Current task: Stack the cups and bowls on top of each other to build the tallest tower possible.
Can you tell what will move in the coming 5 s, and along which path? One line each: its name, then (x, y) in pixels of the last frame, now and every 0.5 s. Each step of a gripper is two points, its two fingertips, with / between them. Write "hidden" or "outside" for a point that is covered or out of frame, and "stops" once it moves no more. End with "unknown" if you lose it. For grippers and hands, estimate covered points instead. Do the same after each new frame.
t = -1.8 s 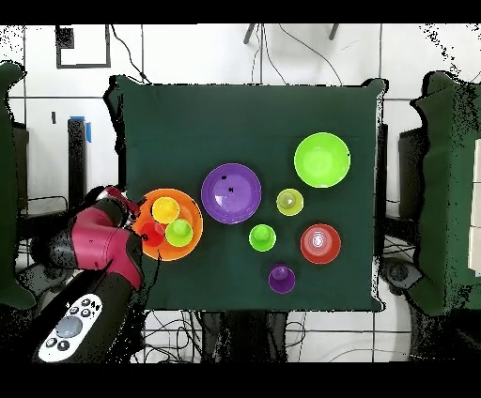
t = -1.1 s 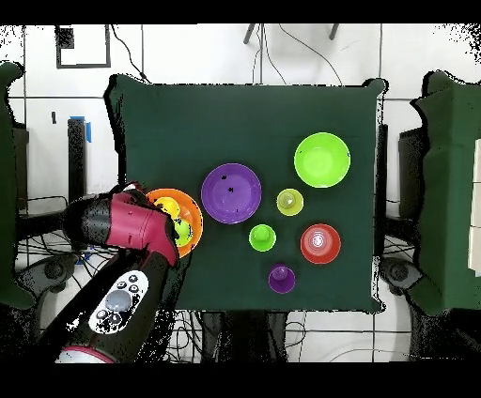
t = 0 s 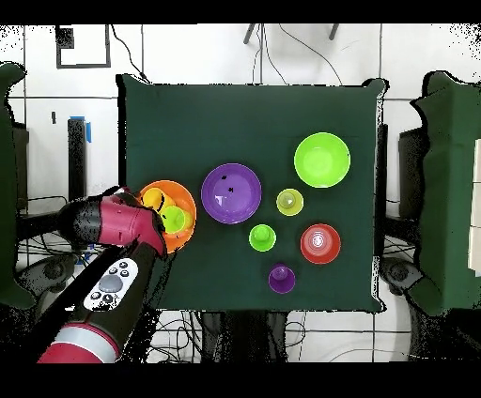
orange bowl: (160, 217) (161, 216) (174, 217) (174, 217) (174, 217) (174, 217) (168, 215) stops
solid yellow cup: (154, 201) (152, 201) (162, 209) (162, 210) (162, 210) (161, 210) (155, 207) (152, 205) (157, 200) hidden hidden
light green cup: (174, 219) (174, 216) (188, 217) (188, 217) (188, 217) (186, 217) (181, 214) (177, 212) (180, 214) hidden hidden
gripper: (140, 195)/(150, 205) (137, 196)/(147, 207) (142, 194)/(151, 206) (161, 192)/(169, 205) (151, 200)/(160, 213) (144, 210)/(153, 221) (140, 212)/(149, 223) (136, 210)/(145, 220) (142, 197)/(151, 208) (153, 180)/(162, 193) (156, 180)/(165, 193)

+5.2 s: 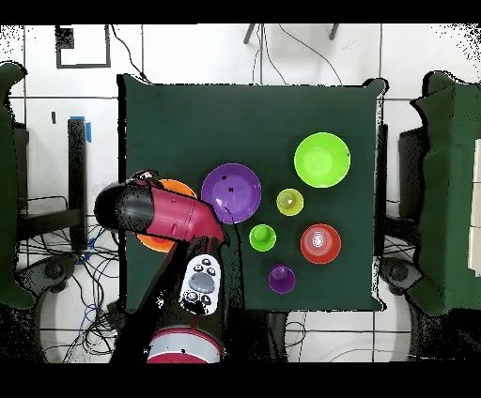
gripper: (156, 180)/(165, 192) (156, 174)/(165, 187) (166, 162)/(176, 175) (185, 136)/(196, 150) (196, 117)/(206, 131) (192, 120)/(203, 133) (177, 125)/(187, 137) (173, 124)/(184, 136) (172, 118)/(184, 130) (162, 121)/(174, 134) (156, 131)/(168, 143)

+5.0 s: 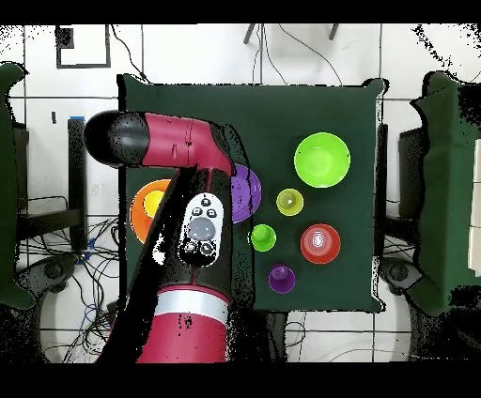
gripper: (156, 132)/(168, 144) (162, 141)/(173, 153) (167, 145)/(179, 157) (170, 143)/(181, 155) (172, 146)/(183, 158) (170, 153)/(181, 163) (169, 161)/(180, 171) (173, 169)/(183, 179) (173, 169)/(183, 180) stops

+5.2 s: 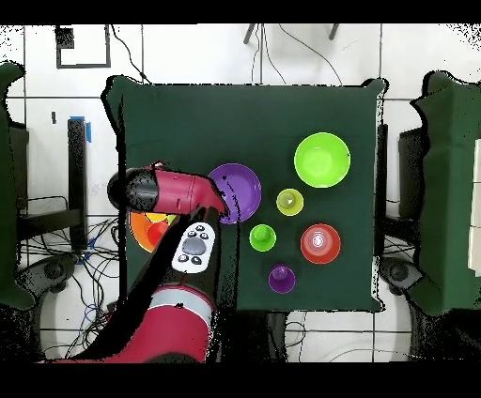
orange bowl: (165, 219) (165, 219) (165, 219) (166, 219) (167, 220) (167, 220) (166, 220) (167, 220) (172, 217) (178, 211) (181, 206)
solid yellow cup: (157, 210) (157, 210) (157, 210) (157, 210) hidden hidden hidden hidden hidden (171, 196) (173, 191)
red cup: (160, 234) (160, 234) (160, 234) (160, 234) (160, 235) (160, 235) (160, 235) (161, 235) (167, 231) (177, 221) (180, 215)
purple bowl: (232, 193) (232, 193) (232, 193) (232, 193) (232, 193) (232, 193) (232, 193) (232, 193) (233, 192) (239, 190) (244, 189)
gripper: (172, 172)/(182, 183) (171, 170)/(181, 181) (170, 171)/(180, 182) (172, 178)/(181, 190) (173, 182)/(181, 194) (173, 181)/(180, 194) (175, 183)/(182, 195) (177, 183)/(184, 195) (181, 181)/(187, 193) (184, 173)/(190, 185) (187, 168)/(193, 180)

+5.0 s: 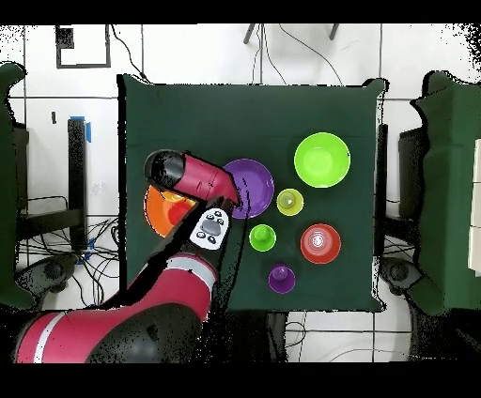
solid yellow cup: (174, 190) (166, 199) hidden hidden (164, 199) stops
red cup: (180, 214) (176, 219) hidden hidden (174, 221) (173, 222) (170, 223) (169, 224) (169, 224) (169, 224) hidden
gripper: (187, 168)/(193, 180) (173, 172)/(181, 184) (159, 167)/(168, 179) (165, 166)/(173, 179) (175, 170)/(182, 183) (178, 168)/(185, 180) stops

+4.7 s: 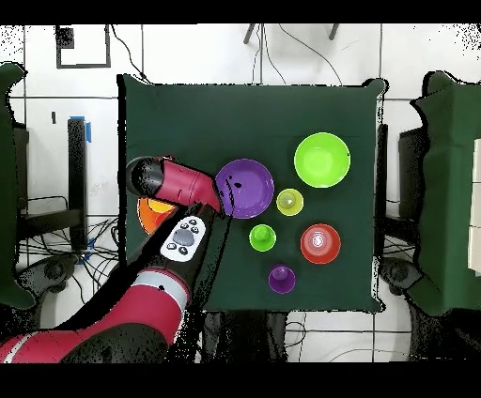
orange bowl: (174, 206) (179, 204) (181, 203) (182, 202) (185, 195) (190, 185) (195, 175) (198, 168) (200, 164) stops
solid yellow cup: (161, 200) (165, 204) (167, 206) (167, 204) (171, 196) (175, 185) (180, 175) (183, 169) (183, 164) stops
purple bowl: (244, 188) (247, 187) (249, 187) (249, 187) (249, 187) (253, 184) (258, 182) stops
gripper: (180, 168)/(188, 180) (182, 172)/(185, 176) (182, 172)/(185, 176) (183, 171)/(186, 175) (186, 163)/(189, 167) (190, 150)/(193, 154) (193, 142)/(196, 146) (197, 136)/(199, 140) (195, 128)/(201, 137) stops

